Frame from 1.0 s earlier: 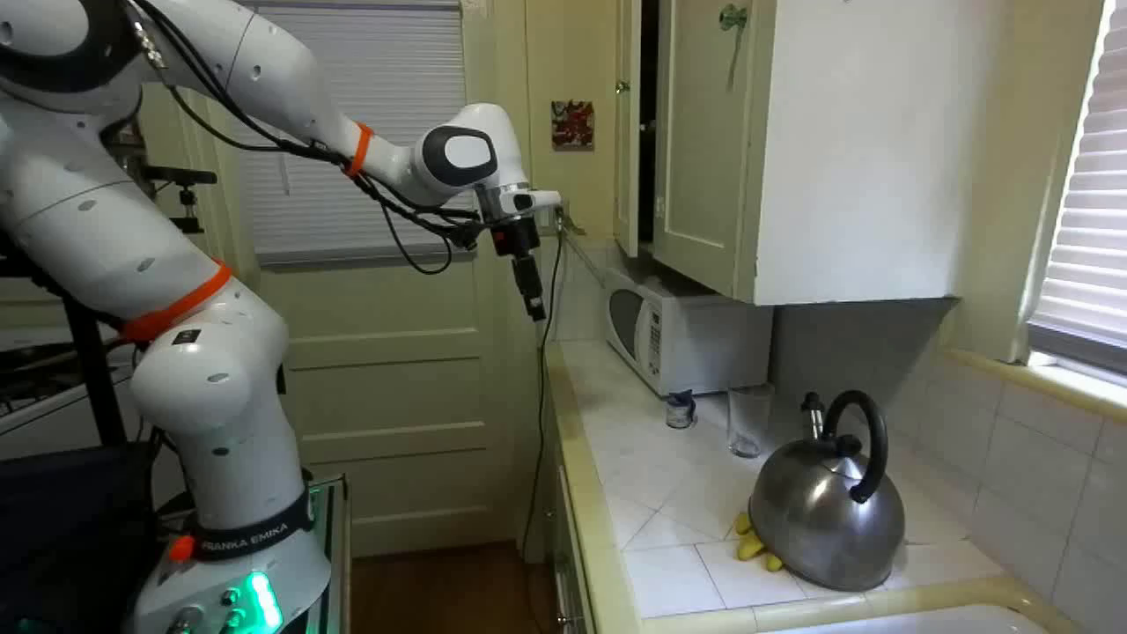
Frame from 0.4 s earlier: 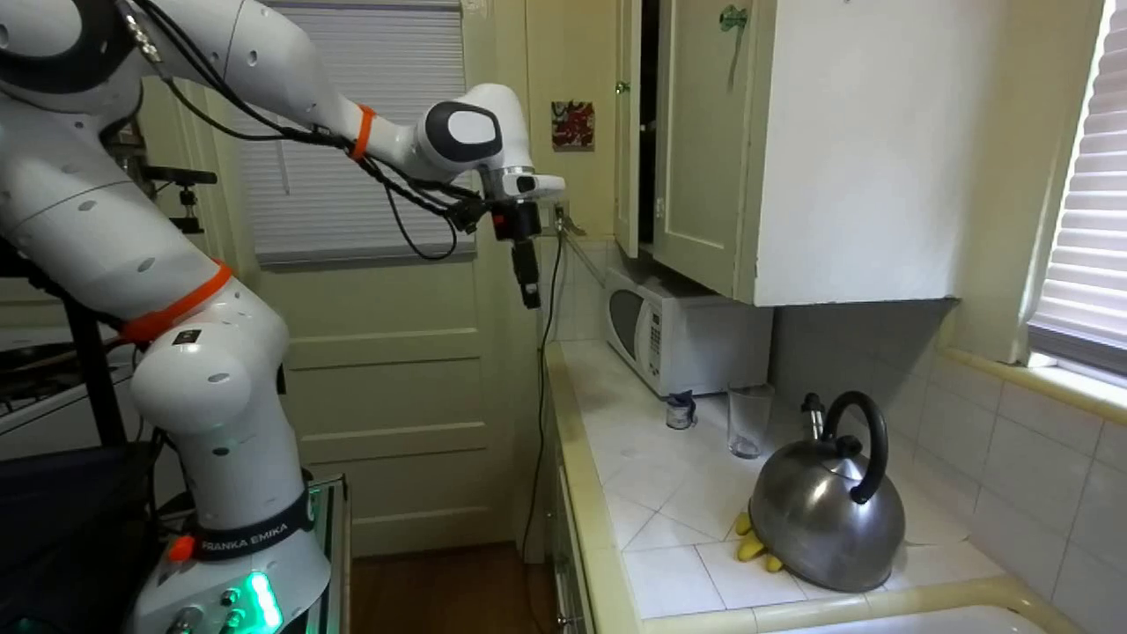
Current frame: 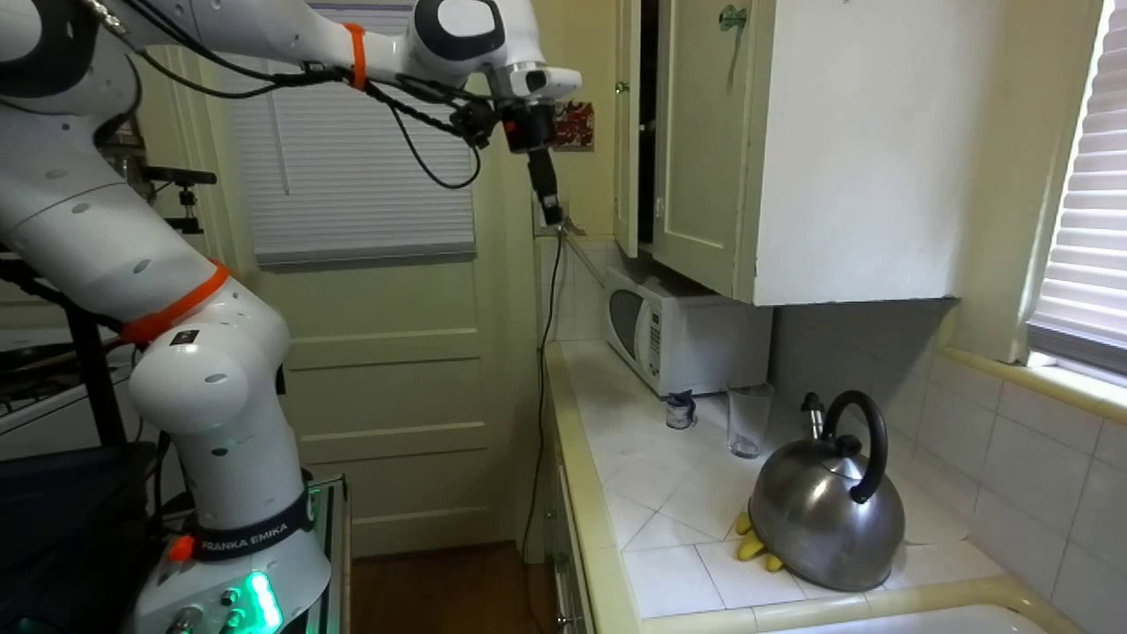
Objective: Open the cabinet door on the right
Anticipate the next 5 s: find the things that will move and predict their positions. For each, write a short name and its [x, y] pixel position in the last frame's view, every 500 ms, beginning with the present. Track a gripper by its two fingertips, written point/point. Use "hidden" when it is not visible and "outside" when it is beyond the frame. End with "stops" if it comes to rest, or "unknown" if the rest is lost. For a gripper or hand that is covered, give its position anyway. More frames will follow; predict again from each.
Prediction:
cream cabinet door with green knob: [703, 134] [703, 134] [703, 134] [703, 134] [703, 134] [703, 134] [703, 134] [694, 135] [670, 137] [636, 137] [619, 137]
gripper: [557, 224]/[555, 226] [605, 105]/[602, 113] [618, 88]/[615, 98] [652, 42]/[642, 55] [702, 9]/[684, 26] [733, 8]/[718, 20] [739, 12]/[728, 20] [732, 12]/[723, 20] [647, 19]/[645, 25] [576, 25]/[585, 31] [532, 21]/[537, 29]

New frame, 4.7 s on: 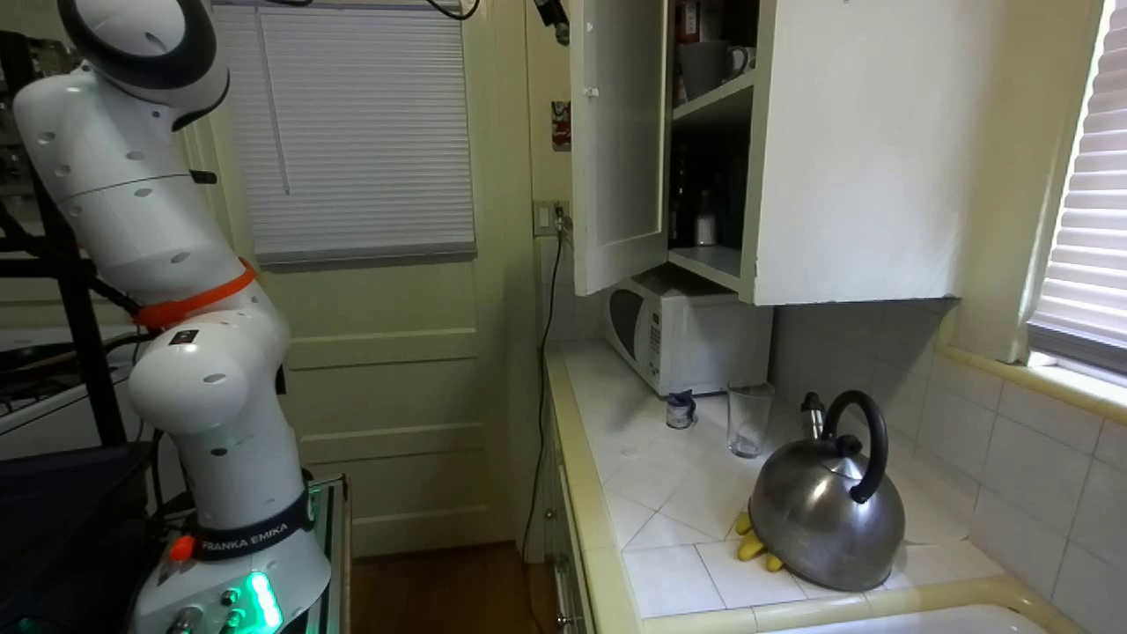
cream cabinet door with green knob: [620, 137] [619, 137] [618, 137] [618, 137] [618, 137] [617, 137] [611, 137] [597, 135] [584, 133] [575, 132] [573, 131]
gripper: [554, 22]/[564, 30] [522, 15]/[520, 25] outside outside/[584, 12] [639, 40]/[638, 39] [607, 57]/[607, 57] [590, 61]/[590, 61] [558, 60]/[558, 60] [519, 56]/[519, 55] [502, 67]/[502, 67] [499, 77]/[499, 77]

